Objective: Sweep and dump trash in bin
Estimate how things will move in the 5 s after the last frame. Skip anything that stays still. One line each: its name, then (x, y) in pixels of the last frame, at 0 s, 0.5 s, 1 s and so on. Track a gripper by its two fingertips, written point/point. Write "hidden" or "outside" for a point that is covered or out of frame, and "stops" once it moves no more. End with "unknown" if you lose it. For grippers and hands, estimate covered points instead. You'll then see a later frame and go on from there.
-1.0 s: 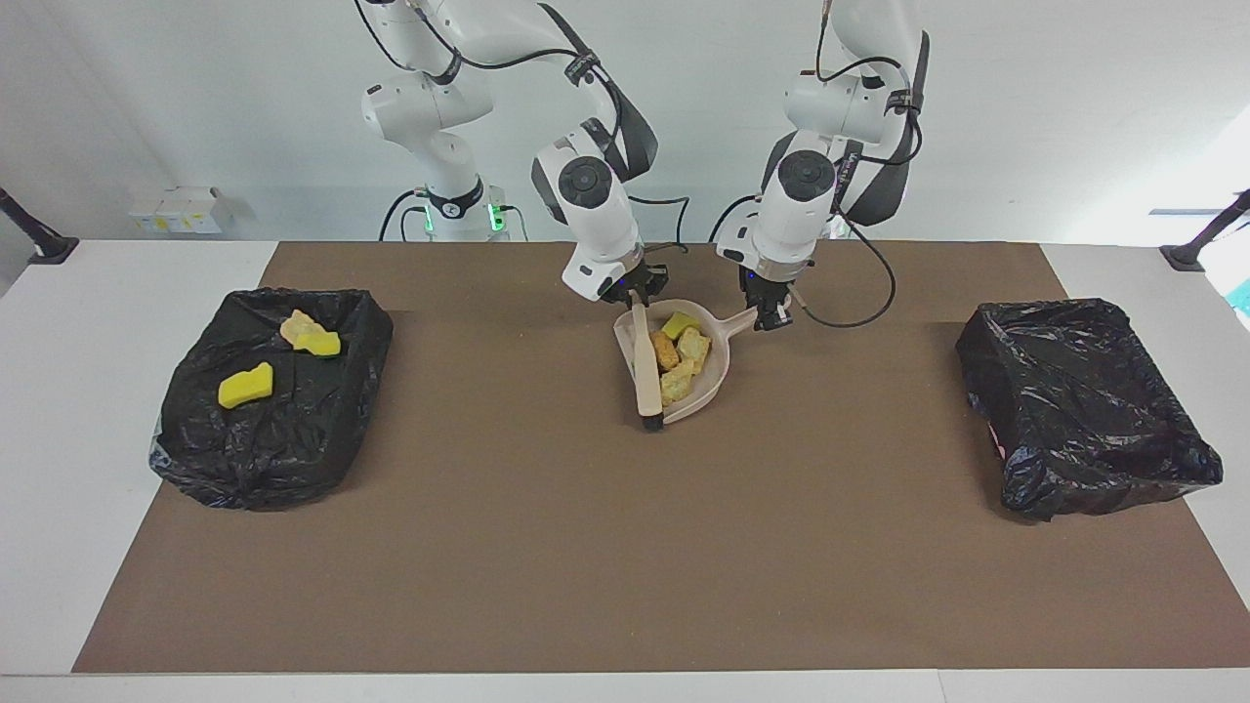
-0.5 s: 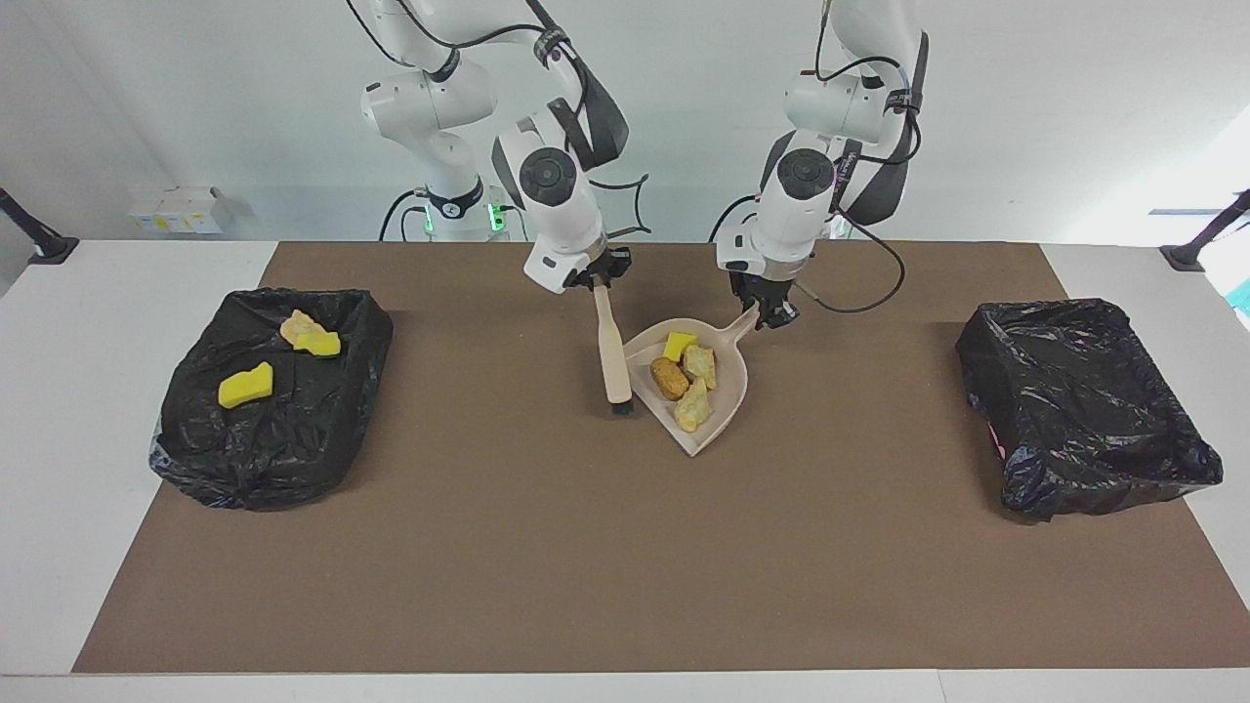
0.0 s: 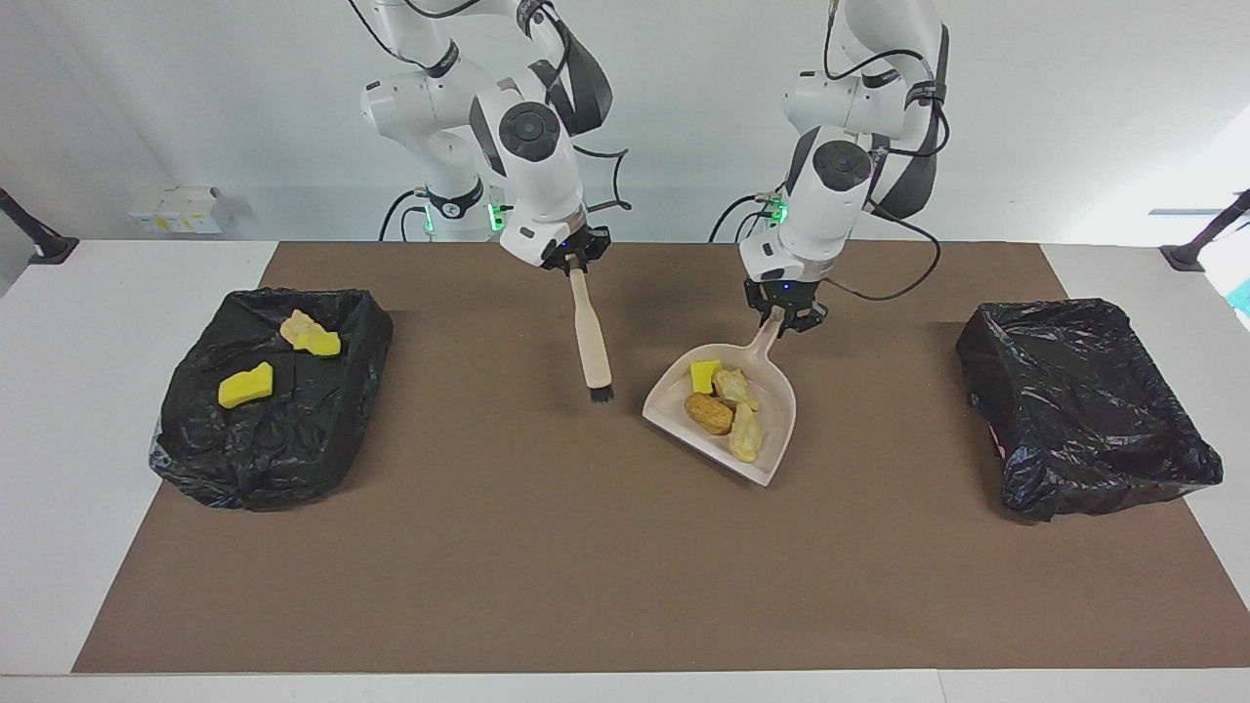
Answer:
beige hand brush: (588, 332) (632, 315) (664, 306) (672, 301) stops
beige dustpan: (723, 404) (843, 420) (1017, 399) (1112, 371) (1140, 360) (1152, 342) (1174, 345) (1202, 351) (1187, 370) (1150, 381) (1081, 387)
yellow and green sponge: (705, 375) (802, 397) (960, 392) (1052, 358) (1083, 340) (1082, 328) (1094, 331) (1107, 364) (1065, 367) (1041, 364) hidden
brown bread piece: (707, 412) (826, 436) (999, 426) (1089, 395) (1099, 381) (1052, 385) (1046, 388) (1045, 389) (1037, 390) (1037, 392) hidden
pale bread piece: (732, 387) (838, 402) (994, 386) (1087, 358) (1132, 348) (1112, 353) (1081, 368) (1072, 369) (1062, 374) hidden hidden
pale crusty bread piece: (744, 432) (873, 445) (1046, 422) (1139, 397) (1158, 398) (1099, 416) (1093, 416) (1084, 420) (1084, 420) (1084, 420) hidden
robot's left gripper: (765, 327)/(780, 335) (841, 329)/(860, 335) (971, 306)/(990, 307) (1078, 278)/(1097, 281) (1163, 263)/(1186, 268) (1212, 244)/(1237, 253) outside outside outside (1209, 267)/(1238, 275) (1082, 274)/(1109, 276)
robot's right gripper: (569, 272)/(583, 269) (614, 260)/(627, 258) (653, 254)/(666, 253) (658, 252)/(675, 252) (623, 235)/(672, 236) (577, 233)/(633, 227) (476, 246)/(539, 233) (397, 247)/(468, 241) (360, 249)/(432, 245) (269, 243)/(344, 245) (274, 234)/(346, 240)

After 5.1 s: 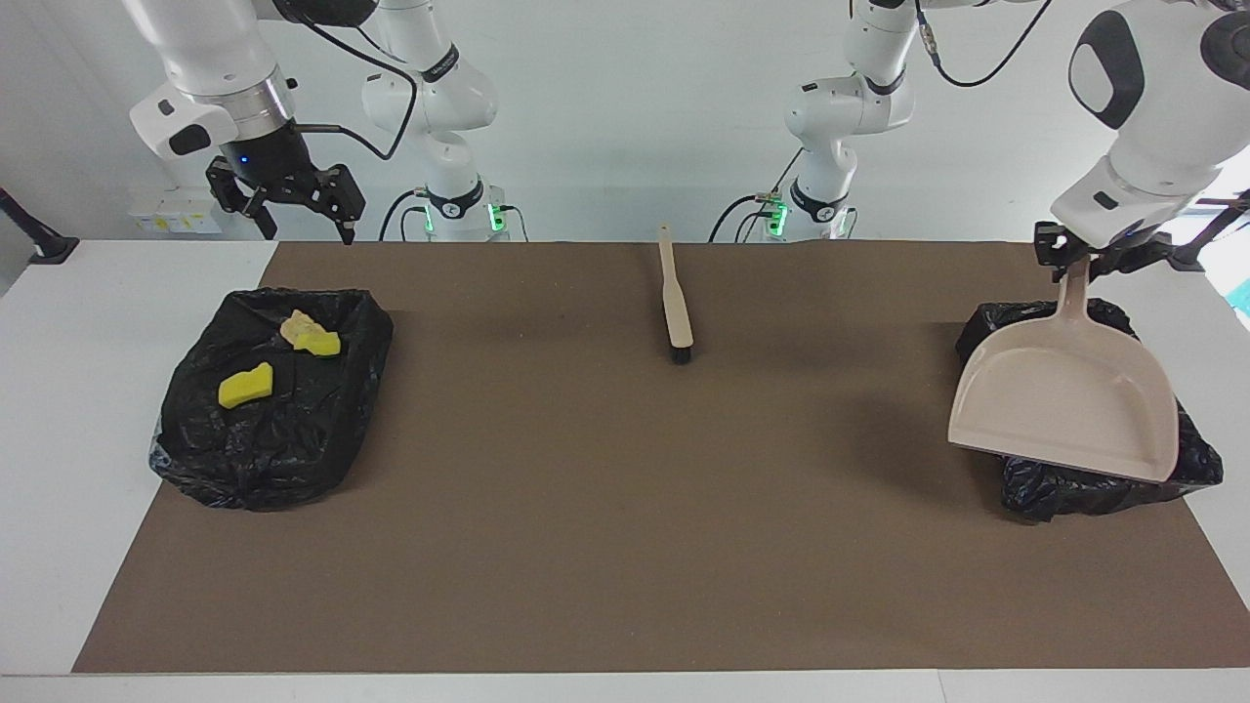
beige dustpan: (1066, 389) (946, 394) (821, 437) (726, 472) (665, 467) stops
robot's left gripper: (1054, 277)/(1080, 279) (924, 293)/(946, 293) (801, 337)/(822, 338) (704, 378)/(722, 378) (656, 380)/(674, 382) (649, 383)/(677, 385) (677, 381)/(731, 378) (778, 350)/(835, 346) (881, 323)/(940, 325) (933, 260)/(996, 262) (937, 217)/(1002, 219)

